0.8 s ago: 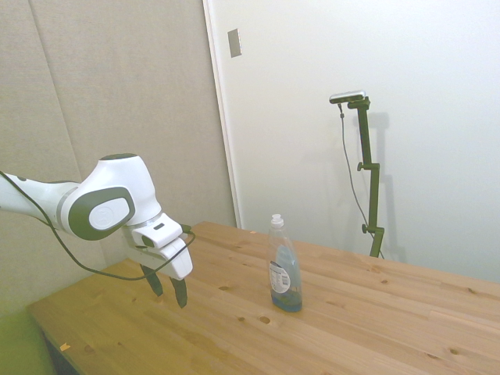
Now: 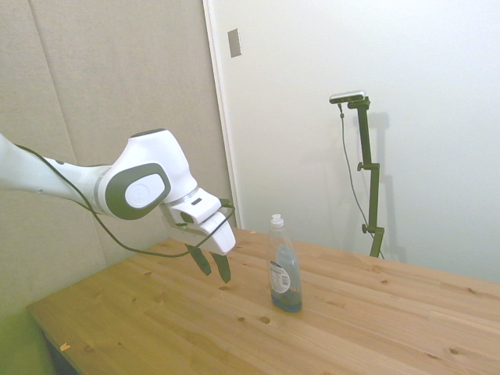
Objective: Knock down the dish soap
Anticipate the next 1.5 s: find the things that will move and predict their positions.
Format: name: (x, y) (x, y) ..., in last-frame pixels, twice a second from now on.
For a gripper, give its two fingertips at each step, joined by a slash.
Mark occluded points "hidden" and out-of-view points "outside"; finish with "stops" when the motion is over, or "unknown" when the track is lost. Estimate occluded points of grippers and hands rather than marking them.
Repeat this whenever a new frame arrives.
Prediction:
clear bottle of blue dish soap: (284, 270) (284, 270) (284, 270) (295, 265)
gripper: (225, 277)/(206, 269) (248, 278)/(240, 274) (265, 271)/(264, 270) (291, 254)/(291, 254)

